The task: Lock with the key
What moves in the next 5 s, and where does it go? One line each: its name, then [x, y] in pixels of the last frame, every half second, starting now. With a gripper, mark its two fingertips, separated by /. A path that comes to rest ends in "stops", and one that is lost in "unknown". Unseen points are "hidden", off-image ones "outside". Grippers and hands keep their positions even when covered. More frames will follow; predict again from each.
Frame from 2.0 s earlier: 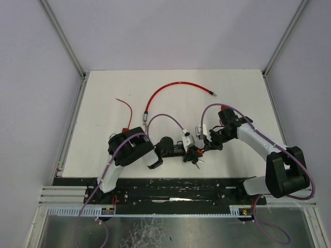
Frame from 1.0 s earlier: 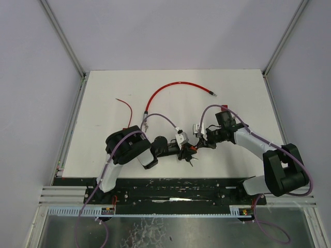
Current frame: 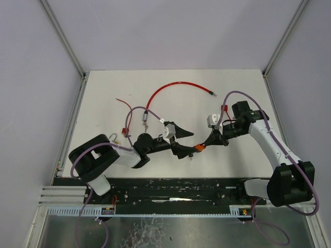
orange padlock: [200, 147] [205, 143] [206, 142] [207, 142] [207, 142] [207, 142] [207, 142] [207, 142] [207, 142] [209, 140] [211, 135]
black-headed keys: [191, 153] [195, 148] [198, 148] [198, 147] [198, 147] [198, 147] [198, 147] [198, 147] [197, 148] [198, 146] [195, 144]
robot's left gripper: [195, 135]/[198, 148] [200, 129]/[203, 142] [196, 139]/[198, 150] [200, 143]/[201, 151] [201, 143]/[202, 148] [201, 143]/[202, 147] [201, 143]/[202, 148] [201, 142]/[202, 147] [202, 143]/[202, 146] stops
robot's right gripper: [205, 144]/[205, 144] [209, 139]/[209, 139] [212, 138]/[212, 138] [214, 138]/[214, 138] [213, 138]/[213, 138] [213, 138]/[213, 138] [213, 138]/[213, 138] [213, 139]/[213, 139] [212, 139]/[212, 139] [215, 137]/[215, 137] [224, 131]/[224, 131]

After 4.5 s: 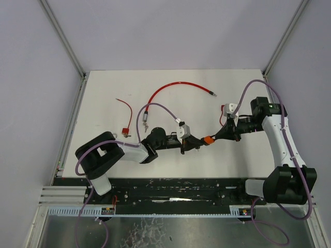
orange padlock: [209, 140] [211, 134] [214, 128] [209, 122] [204, 117] stops
black-headed keys: [198, 146] [195, 144] [192, 141] [190, 139] [189, 138] [189, 133] [191, 125] [193, 117] [193, 115] stops
robot's left gripper: [204, 143]/[204, 143] [201, 145]/[201, 145] [196, 137]/[196, 137] [192, 133]/[192, 133] [192, 133]/[192, 133] [191, 130]/[191, 130] [196, 116]/[196, 116] [194, 112]/[194, 112] [190, 113]/[196, 112] [179, 105]/[193, 109] [169, 104]/[180, 103]
robot's right gripper: [216, 137]/[216, 137] [225, 130]/[225, 130] [222, 126]/[222, 126] [212, 120]/[212, 120] [208, 115]/[211, 115] [216, 109]/[221, 107] [217, 116]/[223, 109] [219, 119]/[224, 112] stops

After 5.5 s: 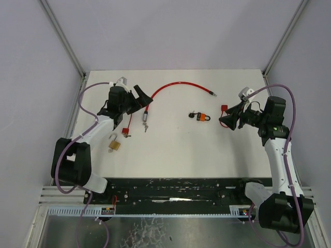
red padlock with thin open cable: [127, 119] [127, 119] [127, 119] [127, 119] [127, 117] [151, 115] [190, 114] [206, 122] [204, 136] [203, 136] [207, 125]
robot's left gripper: [142, 105]/[154, 100] [125, 107]/[140, 105] [124, 124]/[131, 124] [128, 124]/[131, 125] [129, 121]/[129, 121] [152, 118]/[152, 118] [194, 116]/[194, 116] [205, 127]/[205, 127] [205, 138]/[205, 138] [201, 135]/[203, 140] [181, 112]/[185, 133]
robot's right gripper: [219, 119]/[225, 111] [219, 119]/[225, 112] [219, 119]/[225, 112] [219, 119]/[225, 112] [219, 120]/[224, 113] [216, 132]/[220, 118] [218, 131]/[222, 109] [219, 130]/[219, 111] [212, 136]/[210, 126] [211, 132]/[211, 132] [215, 126]/[215, 126]

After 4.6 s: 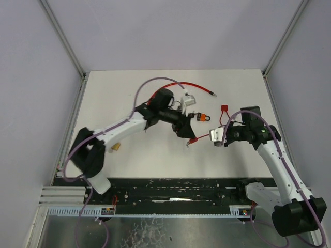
red padlock with thin open cable: [203, 136] [208, 122] [209, 119] [209, 121] [209, 121] [209, 121] [211, 121] [209, 127] [211, 135] [212, 133] [215, 126]
robot's left gripper: [194, 130]/[197, 138] [181, 106]/[186, 128] [186, 99]/[191, 119] [192, 103]/[191, 118] [196, 108]/[195, 117] [197, 112]/[197, 114] [202, 104]/[202, 105] [202, 121]/[202, 123] [205, 126]/[204, 128] [205, 124]/[205, 126] [195, 109]/[197, 120]
robot's right gripper: [212, 133]/[212, 133] [214, 122]/[214, 121] [212, 123]/[212, 123] [212, 122]/[212, 122] [212, 122]/[212, 122] [212, 122]/[212, 122] [215, 125]/[222, 110] [211, 128]/[215, 115] [205, 130]/[208, 119] [205, 129]/[205, 127] [210, 123]/[210, 123]

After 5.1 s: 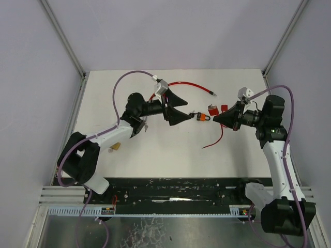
red padlock with thin open cable: [216, 124] [215, 115] [215, 115] [214, 116] [214, 117] [212, 119] [211, 121] [211, 123] [211, 123] [211, 121] [209, 118]
robot's left gripper: [190, 104]/[192, 117] [209, 112]/[209, 121] [220, 115]/[221, 120] [222, 117]/[222, 119] [223, 119]/[223, 119] [219, 123]/[219, 123] [218, 125]/[218, 125] [218, 126]/[218, 126] [219, 127]/[219, 127] [219, 126]/[219, 126] [215, 121]/[215, 121]
robot's right gripper: [213, 119]/[213, 119] [215, 106]/[215, 106] [215, 106]/[215, 106] [215, 107]/[215, 107] [214, 107]/[214, 107] [213, 114]/[215, 108] [215, 114]/[217, 107] [215, 112]/[217, 108] [216, 112]/[218, 107] [221, 110]/[226, 101] [223, 106]/[227, 101]

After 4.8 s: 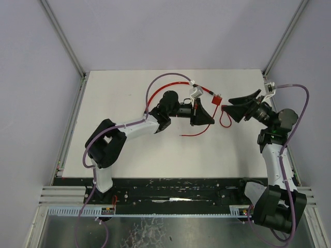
red padlock with thin open cable: [208, 117] [209, 119] [211, 120] [213, 122] [214, 122] [217, 121] [221, 121] [226, 119] [230, 117] stops
robot's left gripper: [216, 121]/[216, 121] [216, 122]/[216, 122] [220, 125]/[220, 125] [221, 126]/[221, 126] [220, 127]/[220, 127] [220, 126]/[220, 126] [212, 118]/[214, 125] [200, 118]/[203, 121] [196, 132]/[201, 128] [204, 133]/[207, 127] [207, 124]/[208, 122]
robot's right gripper: [224, 107]/[229, 100] [218, 107]/[220, 104] [218, 106]/[219, 104] [219, 104]/[221, 103] [219, 104]/[221, 104] [219, 105]/[220, 104] [229, 102]/[230, 101] [240, 100]/[241, 101] stops

